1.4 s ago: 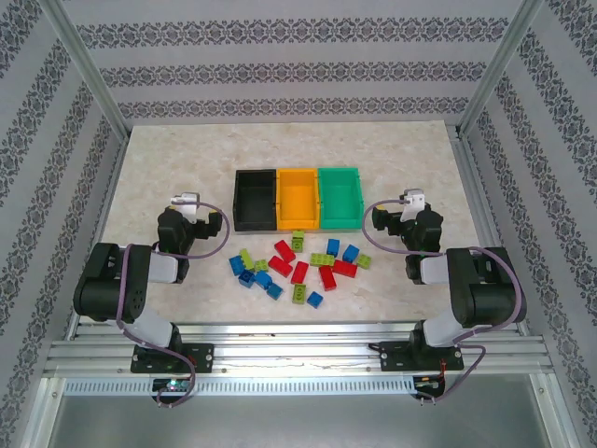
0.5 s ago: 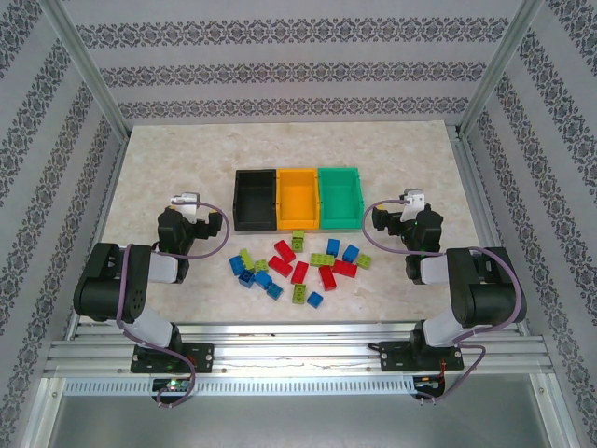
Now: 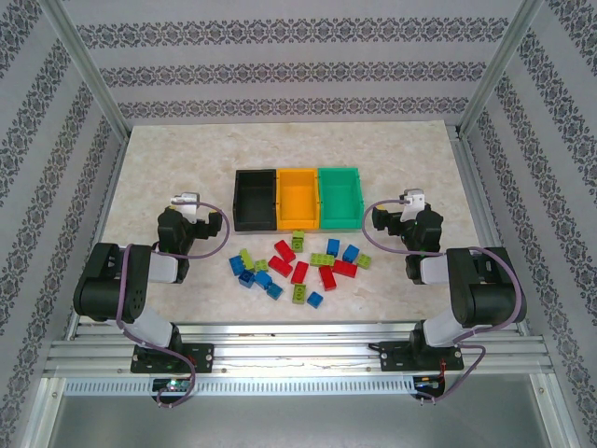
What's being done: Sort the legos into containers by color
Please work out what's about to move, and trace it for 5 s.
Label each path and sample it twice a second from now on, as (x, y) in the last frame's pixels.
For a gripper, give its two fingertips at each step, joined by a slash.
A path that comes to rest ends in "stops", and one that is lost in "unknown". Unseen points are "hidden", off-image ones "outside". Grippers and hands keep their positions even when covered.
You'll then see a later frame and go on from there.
blue square lego brick: (351, 253) (351, 253) (351, 253) (351, 253) (351, 252) (351, 251) (348, 242) (341, 217) (337, 205) stops
robot's left gripper: (183, 206)/(214, 209) (180, 204)/(211, 207) (169, 201)/(200, 194) (181, 227)/(211, 217) (187, 242)/(216, 231) (195, 256)/(221, 243) (197, 244)/(223, 231) (211, 250)/(235, 237) (231, 268)/(251, 262) (238, 277)/(256, 277) (240, 278)/(254, 279)
robot's right gripper: (380, 204)/(410, 202) (387, 197)/(419, 196) (381, 199)/(403, 206) (343, 243)/(361, 247) (342, 251)/(360, 252) (345, 252)/(357, 253) (342, 214)/(352, 215) (334, 185)/(352, 187) (342, 215)/(359, 217) stops

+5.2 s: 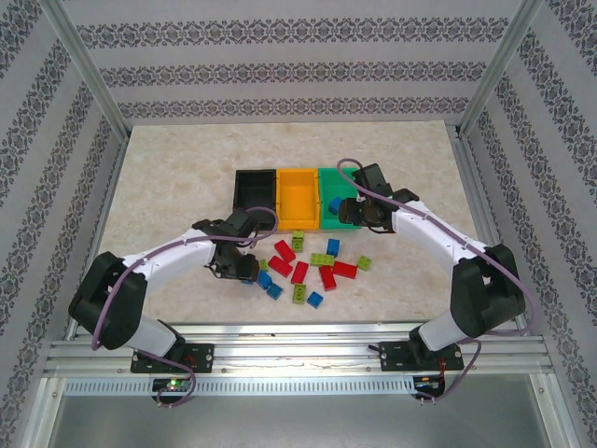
blue square lego brick: (246, 276) hidden hidden (340, 190) (337, 194) hidden hidden hidden hidden hidden hidden
blue square lego brick: (333, 247) (333, 247) (333, 247) (333, 247) (333, 247) (333, 248) (332, 249) (332, 243) (332, 225) (331, 208) (330, 206)
robot's left gripper: (242, 276)/(252, 277) (252, 240)/(261, 241) (309, 194)/(317, 195) (325, 185)/(341, 187) (290, 212)/(307, 216) (271, 234)/(289, 238) (274, 232)/(291, 236) (276, 234)/(293, 238) (272, 238)/(289, 242) (264, 247)/(282, 251) (254, 263)/(271, 267)
robot's right gripper: (345, 213)/(362, 215) (350, 213)/(367, 215) (366, 231)/(383, 234) (366, 247)/(383, 251) (344, 248)/(360, 250) (323, 239)/(340, 241) (325, 239)/(342, 240) (327, 245)/(336, 245) (332, 203)/(343, 205) (330, 211)/(346, 211) (323, 246)/(339, 244)

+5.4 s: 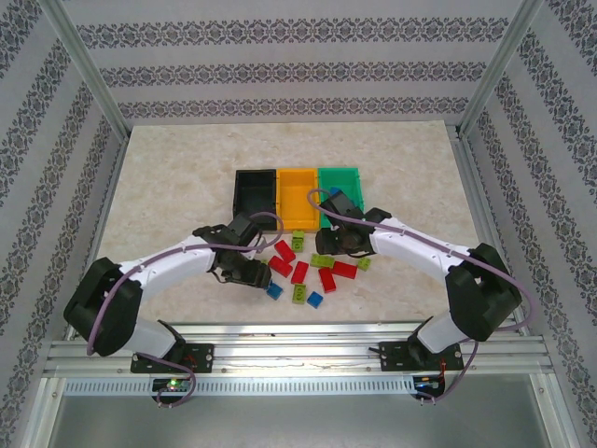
blue square lego brick: hidden (263, 279) (260, 281) (293, 235) hidden (340, 184) stops
lime green lego brick: (299, 294) (299, 294) (299, 294) (299, 294) (299, 294) (299, 294) (299, 294) (290, 295) stops
robot's left gripper: (248, 279)/(265, 283) (254, 275)/(273, 280) (257, 275)/(270, 279) (293, 220)/(307, 224) (331, 179)/(348, 185) (298, 207)/(318, 212) (259, 238)/(279, 240) (252, 238)/(273, 240) (252, 241)/(272, 243) (245, 253)/(265, 254) (247, 272)/(267, 274)
robot's right gripper: (322, 245)/(338, 244) (324, 243)/(339, 242) (325, 244)/(341, 243) (353, 246)/(369, 248) (360, 261)/(375, 265) (338, 280)/(353, 281) (312, 296)/(328, 293) (306, 296)/(322, 292) (308, 305)/(324, 299) (312, 293)/(323, 289) (340, 222)/(351, 224)

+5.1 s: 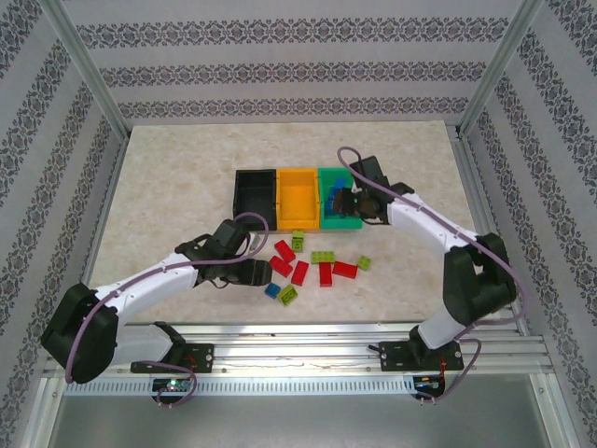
blue square lego brick: (272, 290) (272, 290) hidden hidden hidden hidden hidden (299, 285) hidden hidden hidden
lime green lego brick: (287, 295) (287, 295) (287, 295) (294, 300) (298, 304) stops
robot's left gripper: (249, 275)/(268, 276) (253, 287)/(272, 291) (258, 284)/(277, 291) (272, 283)/(290, 291) (280, 283)/(300, 294) (291, 284)/(309, 295) (283, 278)/(301, 289) (255, 260)/(277, 266) (231, 264)/(253, 263) (228, 265)/(250, 263) (229, 269)/(250, 266)
robot's right gripper: (338, 205)/(350, 207) (335, 187)/(353, 190) (341, 204)/(359, 206) (344, 209)/(362, 211) (348, 215)/(366, 217) (349, 217)/(367, 219) (348, 217)/(366, 220) (301, 270)/(319, 263) (288, 289)/(308, 281) (292, 286)/(301, 282) (319, 223)/(329, 222)

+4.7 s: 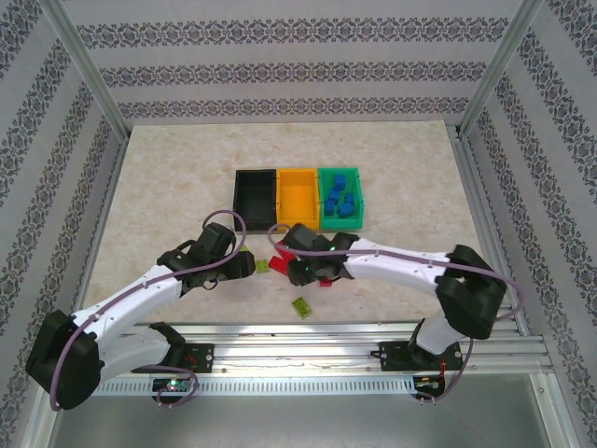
blue lego brick: hidden hidden hidden hidden hidden (234, 263) hidden (344, 191) stops
robot's left gripper: (227, 267)/(249, 264) (226, 268)/(247, 263) (228, 270)/(248, 264) (227, 261)/(245, 256) (228, 266)/(243, 262) (236, 253)/(241, 252) (301, 180)/(308, 180) (330, 179)/(343, 178) (305, 191)/(323, 192) (279, 211)/(297, 212) (265, 222)/(283, 223)
robot's right gripper: (295, 274)/(304, 270) (333, 191)/(344, 192) (334, 186)/(354, 187) (337, 200)/(357, 200) (338, 203)/(357, 202) (341, 209)/(361, 208) (353, 224)/(373, 225) (362, 247)/(381, 250) (362, 260)/(382, 264) (352, 255)/(371, 258) (347, 251)/(365, 254)

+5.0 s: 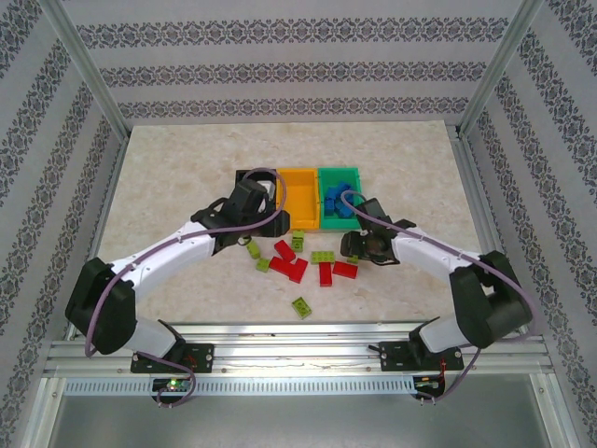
small lime green lego brick: (354, 258) hidden hidden hidden (292, 189) (292, 189) (292, 189) (292, 189) hidden (291, 189) (291, 189)
long lime green lego brick: (252, 246) (252, 246) (252, 246) (252, 245) (251, 242) (245, 236) (242, 232) hidden (292, 201) stops
robot's left gripper: (267, 220)/(285, 221) (245, 234)/(263, 233) (230, 250)/(249, 246) (239, 257)/(257, 252) (244, 248)/(260, 246) (243, 250)/(249, 249) (239, 233)/(245, 233) (269, 203)/(274, 203) (273, 196)/(302, 194) (258, 212)/(287, 212) (244, 219)/(273, 217)
robot's right gripper: (347, 249)/(366, 252) (348, 253)/(358, 254) (308, 195)/(319, 196) (302, 200)/(320, 199) (315, 215)/(332, 214) (315, 221)/(333, 221) (314, 221)/(331, 220) (320, 226)/(337, 226) (321, 242)/(339, 241) (320, 258)/(338, 255) (315, 255)/(335, 253)

